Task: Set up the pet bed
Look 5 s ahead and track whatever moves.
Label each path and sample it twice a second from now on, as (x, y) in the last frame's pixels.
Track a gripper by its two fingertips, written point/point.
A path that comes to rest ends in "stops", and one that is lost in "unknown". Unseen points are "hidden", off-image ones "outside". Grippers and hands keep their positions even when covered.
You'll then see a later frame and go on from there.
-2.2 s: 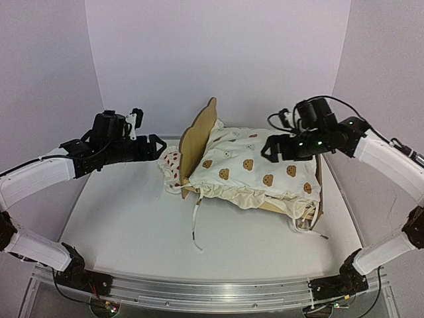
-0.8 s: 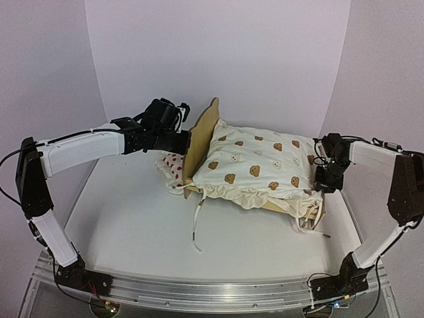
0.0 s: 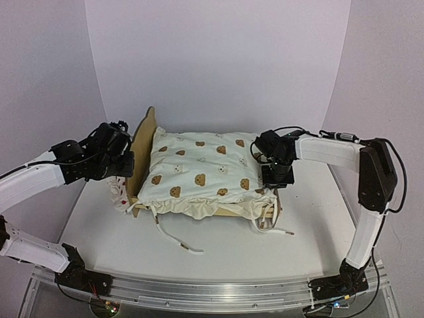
wooden pet bed frame: (200, 173) (184, 174) (181, 175) stops
bear-print cushion with ties: (206, 174) (189, 174) (188, 174) (187, 174) (187, 174) (187, 174) (185, 174) (180, 166) (179, 164) (176, 162) (172, 158)
small white pillow with red print: (123, 188) (107, 191) (105, 191) (103, 191) (103, 191) hidden hidden (103, 191) stops
robot's left gripper: (127, 161)/(128, 161) (107, 164)/(111, 164) (101, 122)/(129, 117) (126, 81)/(153, 74) (225, 156)/(241, 165) (235, 191)/(245, 200) (237, 194)/(237, 194) (228, 151)/(228, 151) (225, 146)/(225, 146) (223, 143)/(223, 143) (217, 135)/(217, 135)
robot's right gripper: (270, 188)/(273, 188) (253, 186)/(257, 186) (235, 177)/(258, 172) (253, 177)/(274, 171) (273, 203)/(289, 198) (281, 200)/(297, 195) (284, 203)/(297, 199) (264, 204)/(273, 201) (240, 192)/(248, 190) (240, 188)/(240, 188) (231, 177)/(231, 177)

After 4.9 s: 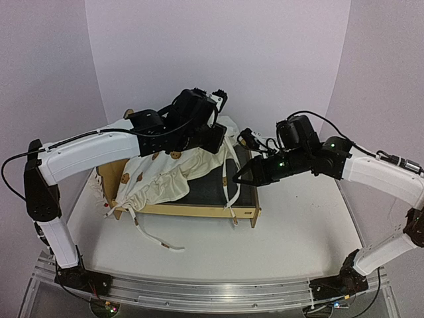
robot's left gripper: (217, 132)/(217, 132) (217, 137)/(217, 137) (206, 143)/(206, 143) stops
robot's right gripper: (234, 180)/(234, 180) (216, 191)/(219, 192) (223, 206)/(235, 198) (229, 201)/(237, 194) (214, 199)/(220, 194) (209, 200)/(214, 196) (210, 191)/(211, 190) (214, 188)/(214, 188) (218, 162)/(218, 162) (222, 165)/(222, 165) (222, 176)/(222, 176)

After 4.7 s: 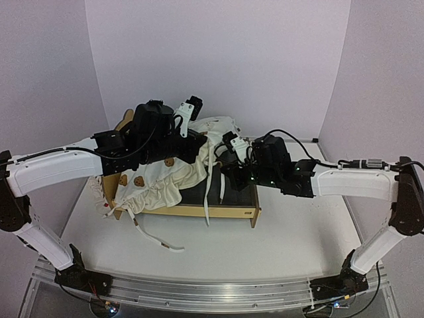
robot's left gripper: (205, 140)/(205, 140) (205, 140)/(205, 140) (205, 140)/(205, 140) (204, 140)/(204, 140) (205, 141)/(205, 141) (203, 138)/(203, 138) (201, 139)/(201, 139) (203, 140)/(203, 140) (199, 128)/(199, 128) (192, 124)/(192, 124) (193, 127)/(193, 127)
robot's right gripper: (222, 170)/(222, 170) (222, 182)/(222, 182) (220, 182)/(220, 182) (229, 180)/(229, 180) (234, 172)/(234, 172) (214, 177)/(214, 177) (219, 183)/(219, 183) (223, 188)/(223, 188) (205, 162)/(205, 162) (198, 170)/(198, 170) (207, 187)/(207, 187)

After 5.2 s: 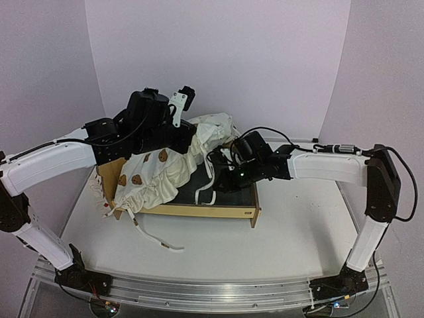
robot's left gripper: (194, 130)/(194, 130) (200, 138)/(200, 138) (204, 143)/(204, 143) (203, 147)/(203, 147) (202, 141)/(202, 141) (197, 133)/(197, 133) (195, 129)/(195, 129) (195, 128)/(195, 128) (194, 129)/(194, 129) (197, 128)/(197, 128) (195, 125)/(195, 125)
robot's right gripper: (215, 189)/(215, 189) (227, 194)/(227, 194) (226, 202)/(226, 202) (217, 205)/(217, 205) (234, 193)/(234, 193) (236, 167)/(236, 167) (224, 179)/(224, 179) (215, 175)/(215, 175) (222, 181)/(222, 181) (222, 179)/(236, 177) (215, 179)/(223, 177)

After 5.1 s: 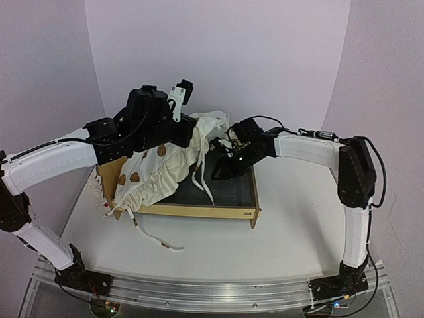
robot's left gripper: (194, 123)/(194, 123) (193, 123)/(193, 123) (193, 123)/(193, 123) (193, 123)/(193, 123) (193, 123)/(193, 123) (193, 124)/(193, 124) (193, 123)/(193, 124) (193, 124)/(193, 124) (193, 124)/(193, 124) (197, 123)/(197, 123) (204, 131)/(204, 131)
robot's right gripper: (212, 179)/(220, 177) (199, 185)/(205, 183) (192, 188)/(197, 185) (192, 186)/(192, 186) (213, 175)/(213, 175) (223, 187)/(223, 187) (220, 177)/(220, 177) (216, 189)/(216, 189) (218, 193)/(218, 193) (224, 200)/(224, 200) (226, 204)/(234, 200)

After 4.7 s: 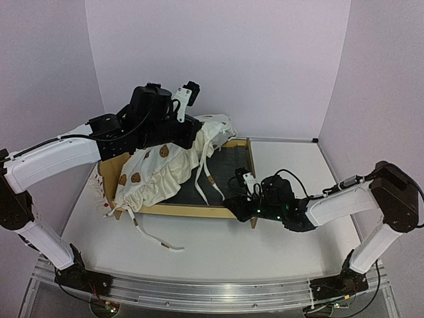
bear-print cushion with ties: (168, 156) (169, 158) (169, 158) (170, 159) (172, 161) stops
robot's left gripper: (200, 126)/(200, 126) (205, 132)/(205, 132) (206, 134)/(206, 134) (206, 134)/(206, 134) (207, 134)/(207, 134) (214, 143)/(214, 143) (214, 143)/(214, 143) (215, 141)/(215, 141) (217, 139)/(217, 139) (219, 142)/(219, 142) (219, 143)/(219, 143)
robot's right gripper: (224, 202)/(227, 201) (224, 205)/(234, 199) (206, 190)/(214, 185) (205, 192)/(208, 191) (218, 189)/(218, 189) (229, 192)/(229, 192) (229, 200)/(235, 197) (209, 197)/(216, 193) (209, 189)/(218, 185) (207, 187)/(217, 183) (201, 184)/(212, 179)

